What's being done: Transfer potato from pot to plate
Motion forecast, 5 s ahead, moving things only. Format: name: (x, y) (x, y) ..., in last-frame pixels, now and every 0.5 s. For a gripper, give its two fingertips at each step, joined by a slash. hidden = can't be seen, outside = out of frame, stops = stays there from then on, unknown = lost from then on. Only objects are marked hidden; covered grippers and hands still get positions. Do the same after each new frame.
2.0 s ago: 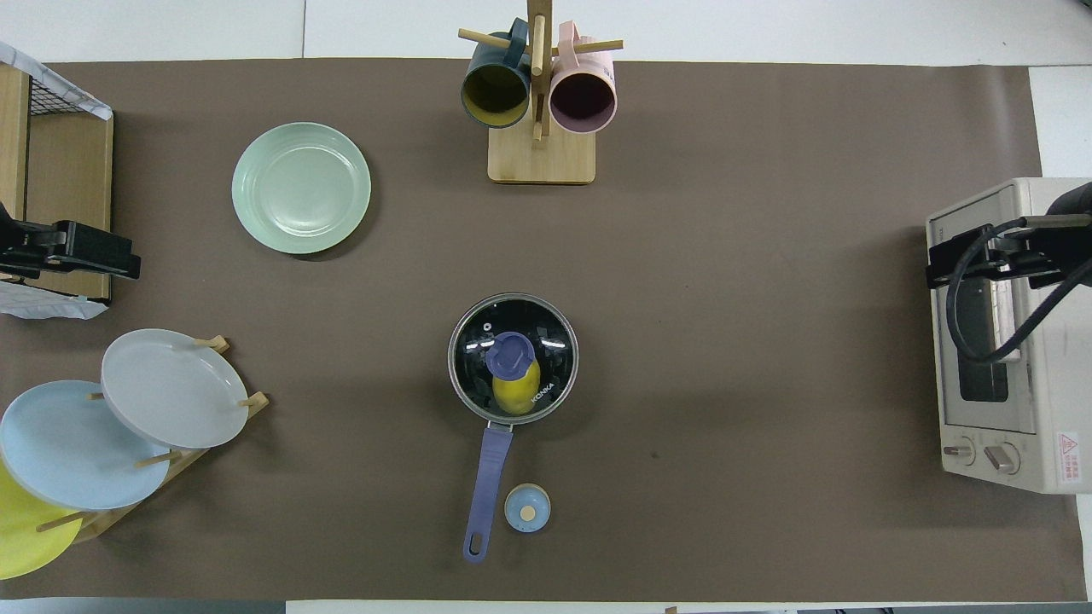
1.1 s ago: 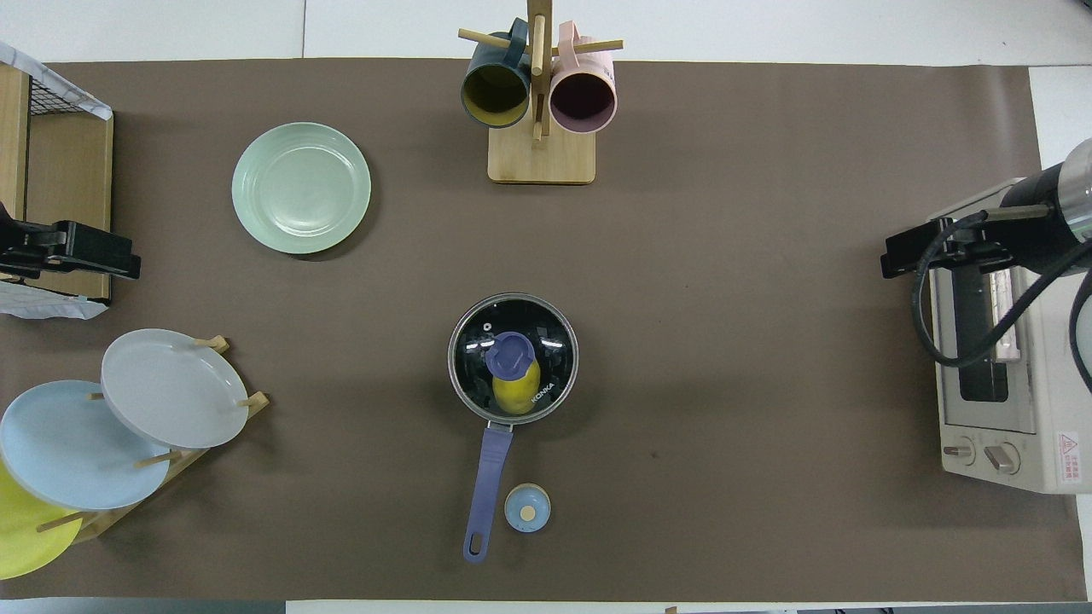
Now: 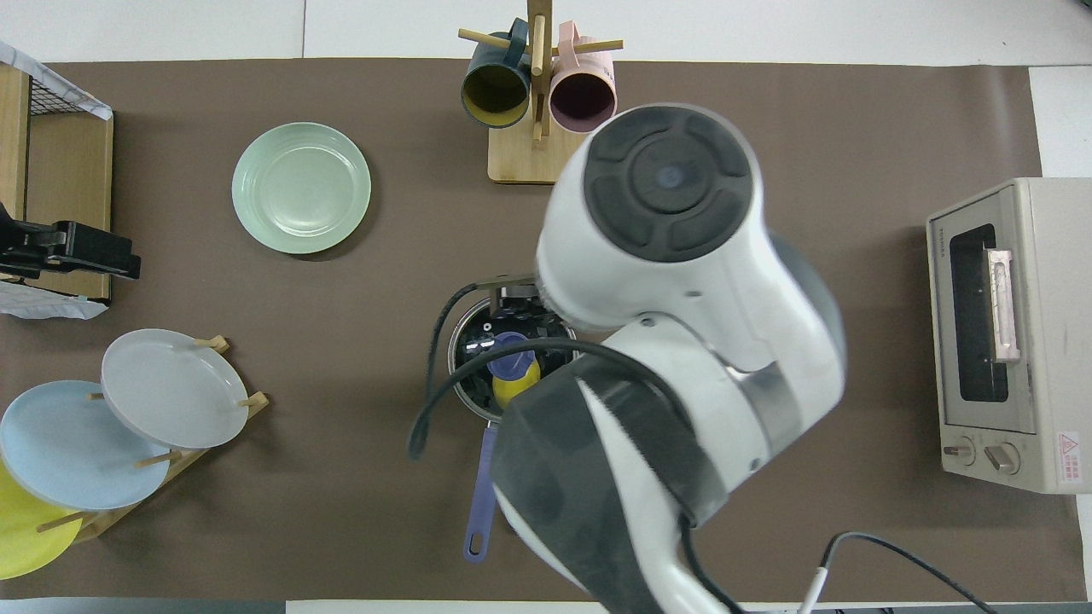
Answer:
glass lid with blue knob: (514, 356) (514, 356) (514, 356) (514, 356) (514, 356) (514, 356) (515, 353) (571, 303) (692, 248) (802, 267) (822, 285)
robot's left gripper: (128, 265)/(35, 266) (128, 265)/(35, 266) (128, 265)/(35, 266) (129, 265)/(35, 266) (128, 265)/(35, 266) (129, 265)/(35, 266) (129, 265)/(35, 266) (138, 265)/(44, 265) (385, 292)/(300, 301) (536, 346)/(470, 350) (543, 357)/(480, 360)
robot's right gripper: (543, 340)/(467, 345) (555, 365)/(483, 371) (560, 356)/(491, 365) (544, 354)/(476, 364) (540, 348)/(476, 359) (534, 346)/(479, 355) (530, 344)/(484, 353) (563, 304)/(513, 315) (770, 213)/(725, 231) (839, 251)/(800, 266) (845, 266)/(807, 280)

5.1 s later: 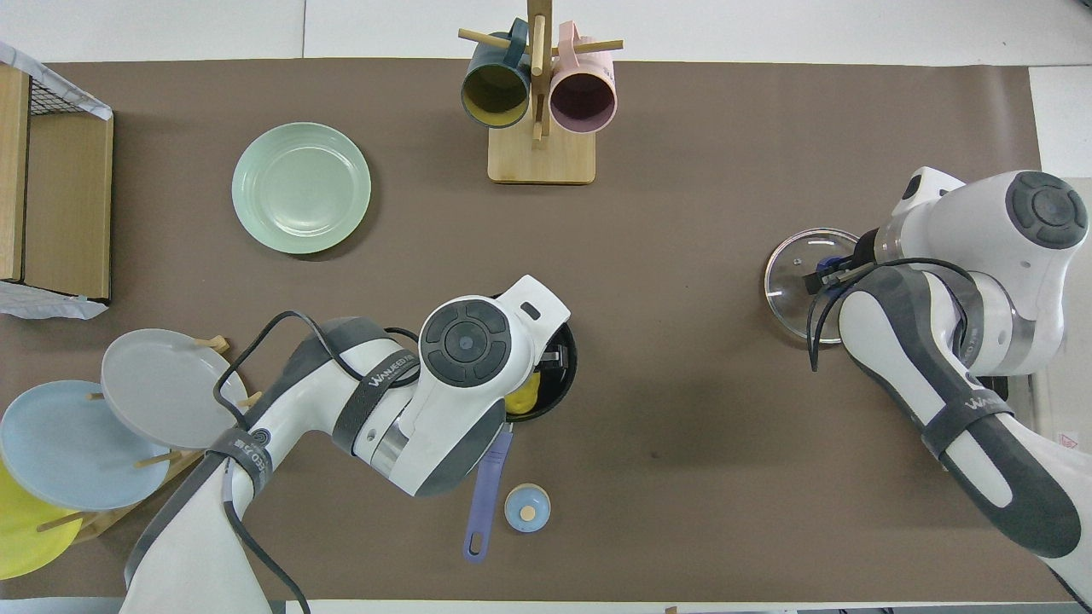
yellow potato: (515, 380) (515, 380) (515, 380) (482, 346) (394, 284) (280, 210) (288, 191) stops
robot's left gripper: (544, 358)/(482, 362) (543, 367)/(481, 373) (536, 367)/(495, 372) (529, 356)/(488, 361) (399, 249)/(352, 259) (279, 172)/(239, 181) (306, 182)/(269, 187) (296, 158)/(234, 165) (160, 169)/(75, 181) (136, 279)/(45, 291) (135, 269)/(43, 281)
robot's right gripper: (848, 264)/(811, 279) (849, 262)/(812, 278) (862, 247)/(807, 270) (892, 223)/(826, 242) (984, 249)/(896, 259) (974, 278)/(882, 281) (984, 282)/(891, 283) (990, 279)/(898, 279) stops

